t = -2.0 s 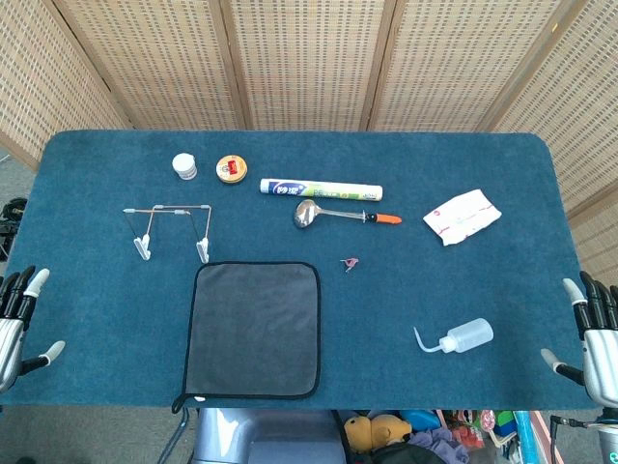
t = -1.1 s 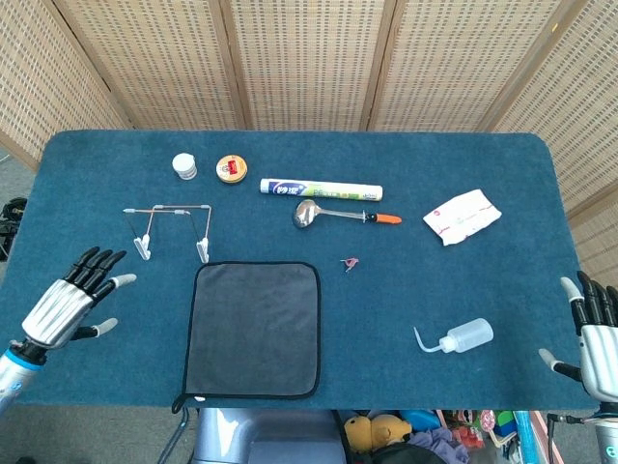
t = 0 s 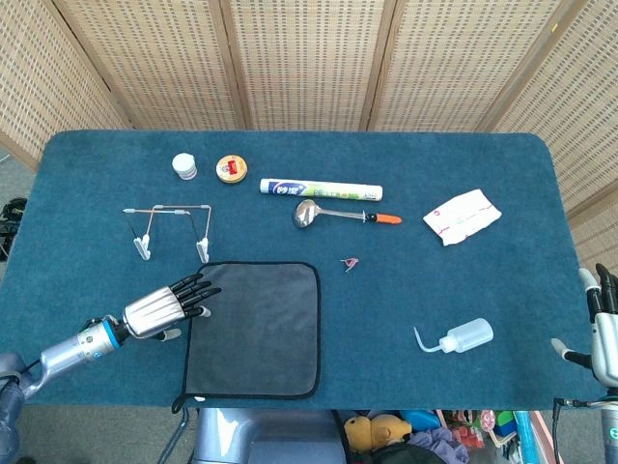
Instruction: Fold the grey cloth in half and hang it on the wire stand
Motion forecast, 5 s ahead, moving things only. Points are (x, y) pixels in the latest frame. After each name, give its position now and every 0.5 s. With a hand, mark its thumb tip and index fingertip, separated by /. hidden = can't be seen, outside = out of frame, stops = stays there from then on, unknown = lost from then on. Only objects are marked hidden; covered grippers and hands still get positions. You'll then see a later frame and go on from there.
grey and blue cloth: (253, 331) (253, 331) (253, 331) (253, 330) (254, 330) (256, 330) (265, 329) (277, 329) (281, 329) stops
left robot hand: (181, 333)/(209, 314) (188, 334)/(213, 319) (192, 334)/(213, 320) (197, 328)/(209, 322) (200, 327)/(207, 324) (212, 326)/(217, 323) (242, 319)/(249, 317) (288, 324)/(295, 323) (302, 325)/(314, 323) (305, 323)/(340, 315) (288, 324)/(329, 314)
right robot hand: (553, 340)/(581, 270) (557, 339)/(588, 270) (559, 339)/(590, 269) (558, 340)/(590, 270) (556, 341)/(588, 270) (556, 341)/(587, 270) (559, 340)/(589, 269) (561, 339)/(595, 269) (565, 339)/(600, 269) stops

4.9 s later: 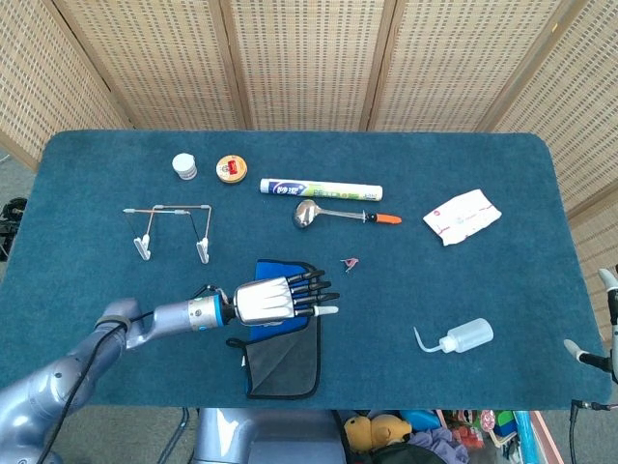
left robot hand: (295, 319)/(338, 309) (257, 342)/(295, 332) (239, 357)/(270, 347) (249, 359)/(274, 351) (255, 359)/(272, 355) (261, 361)/(267, 359) (285, 363)/(292, 362) (309, 385)/(317, 384) (309, 379)/(347, 378) (287, 307)/(321, 286) (265, 273)/(290, 241)

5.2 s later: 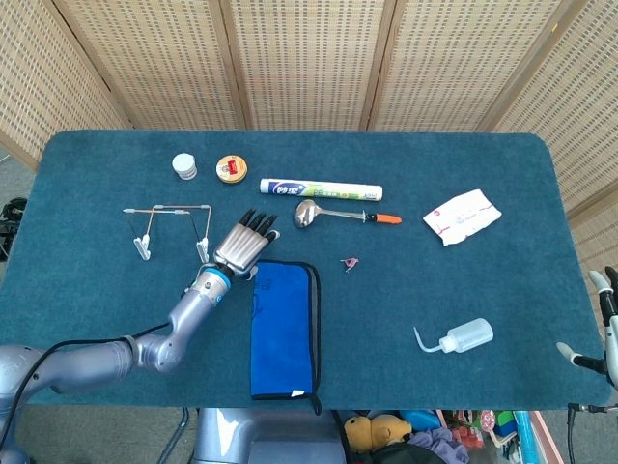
grey and blue cloth: (285, 330) (285, 330) (285, 330) (285, 331) (285, 331) (285, 331) (285, 332) (284, 332) (280, 307) (270, 262) (237, 218)
left robot hand: (256, 270)/(277, 235) (266, 274)/(285, 241) (263, 275)/(277, 247) (260, 277)/(270, 253) (260, 278)/(268, 258) (261, 280)/(268, 264) (262, 283)/(267, 271) (263, 279)/(267, 269) (258, 255)/(263, 246) (240, 221)/(245, 209) (201, 191)/(204, 177)

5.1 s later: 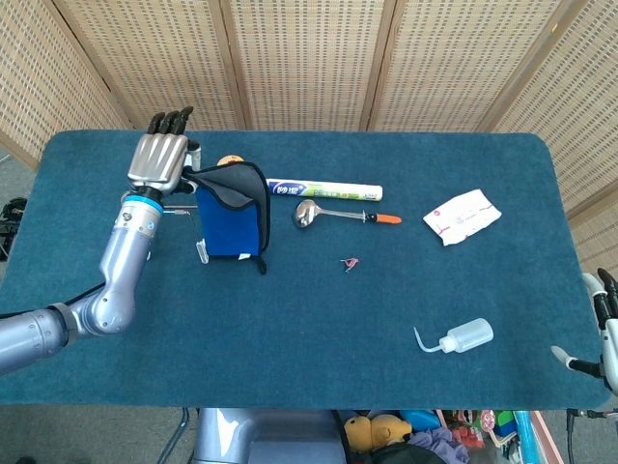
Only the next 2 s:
grey and blue cloth: (231, 210) (184, 196) (157, 203) (152, 221) (155, 230)
left robot hand: (193, 185)/(196, 170) (140, 179)/(140, 161) (108, 191)/(107, 172) (97, 227)/(98, 209) (104, 252)/(105, 236)
right robot hand: (552, 348)/(584, 275) (548, 351)/(577, 277) (545, 354)/(573, 280) (545, 359)/(573, 283) (547, 364)/(575, 287)

